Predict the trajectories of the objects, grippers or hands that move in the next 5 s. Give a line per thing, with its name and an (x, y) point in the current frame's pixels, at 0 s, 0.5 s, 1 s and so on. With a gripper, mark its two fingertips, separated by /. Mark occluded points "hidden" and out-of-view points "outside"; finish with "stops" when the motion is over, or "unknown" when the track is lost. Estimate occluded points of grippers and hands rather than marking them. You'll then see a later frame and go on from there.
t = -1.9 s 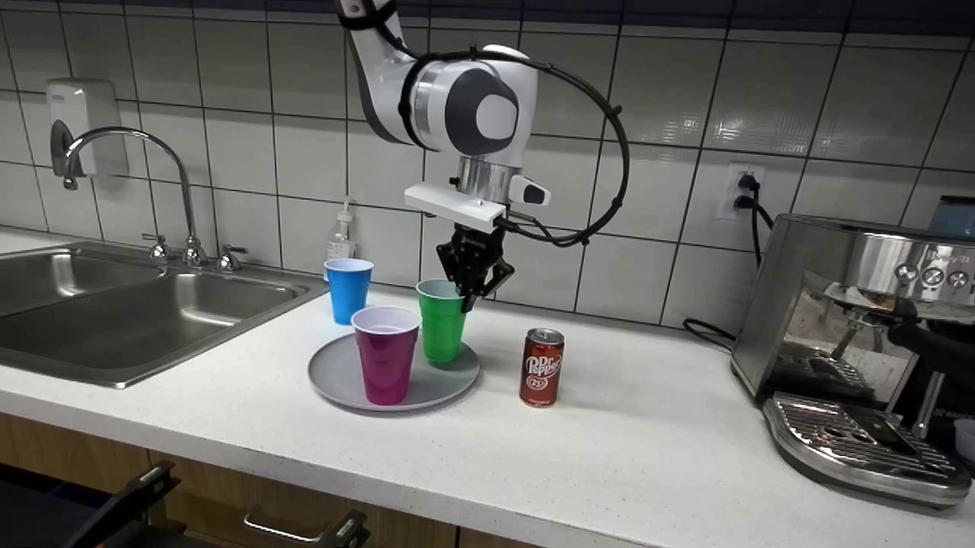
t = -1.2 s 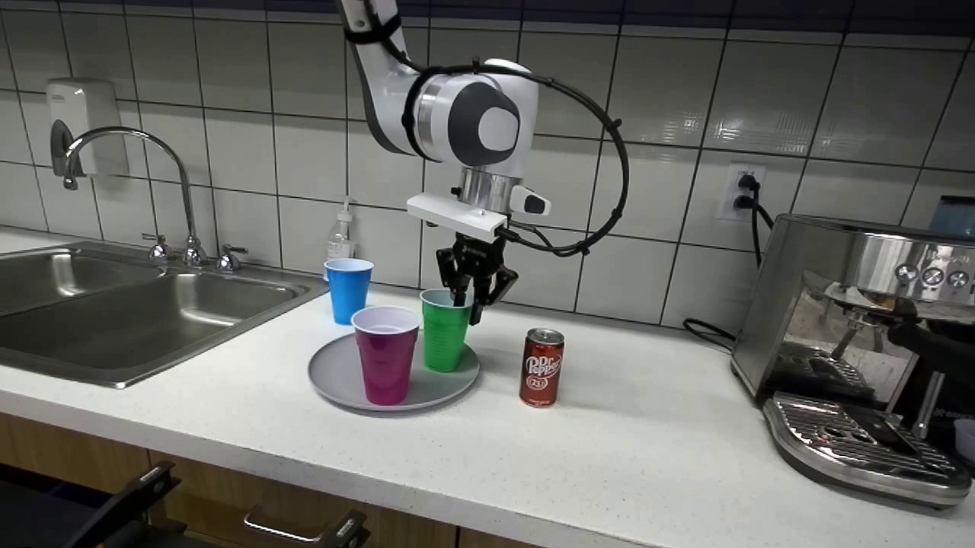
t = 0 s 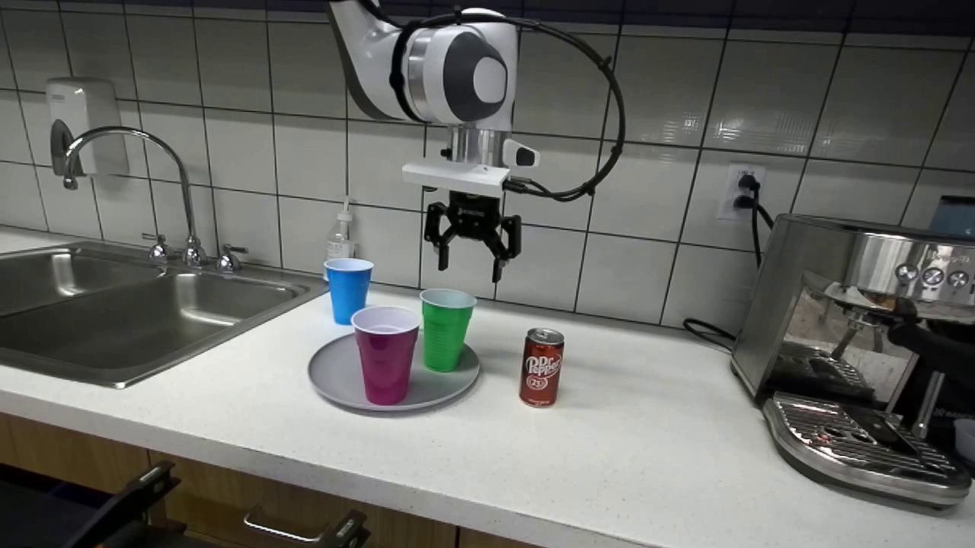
gripper: (495, 282)/(445, 272) (475, 267)/(424, 263) (447, 257)/(397, 253) (426, 247)/(377, 243) (413, 247)/(367, 242) (409, 249)/(365, 244) (401, 251)/(358, 245) (393, 259)/(352, 253) (391, 271)/(351, 265) (392, 279)/(352, 273) (386, 283)/(359, 278)

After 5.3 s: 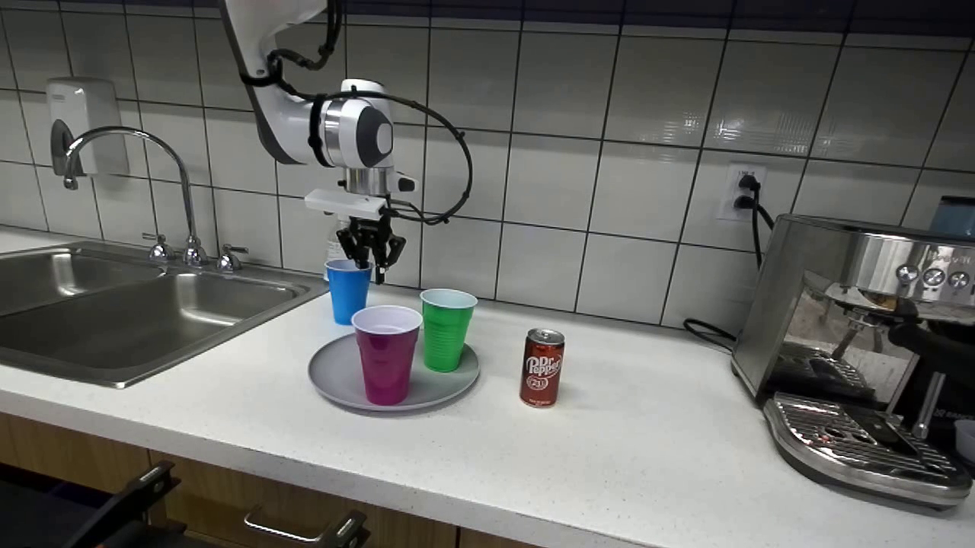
blue plastic cup: (349, 289) (350, 289) (350, 289) (346, 292) (342, 291) (343, 287) (353, 289) (362, 299) (363, 309) stops
gripper: (380, 283)/(365, 281) (372, 280)/(370, 280) (371, 281)/(370, 281) (367, 283)/(366, 283) (363, 278)/(361, 278) (365, 275)/(363, 274) (376, 278)/(374, 277) (386, 287)/(384, 287) (388, 298)/(386, 297) (385, 303)/(384, 303) (396, 306)/(377, 301)

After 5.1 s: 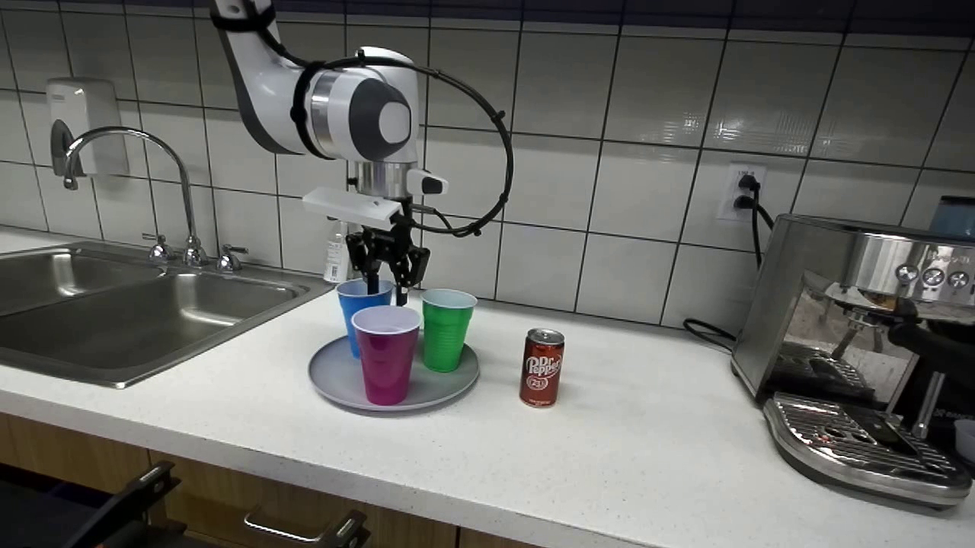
gripper: (400, 305)/(374, 298) (412, 291)/(366, 279) (411, 282)/(364, 271) (409, 281)/(361, 271) (409, 281)/(361, 270) (409, 282)/(362, 272) (409, 284)/(359, 274) (397, 292)/(344, 283) (385, 288)/(328, 278) (360, 289)/(298, 278) (359, 285)/(295, 273)

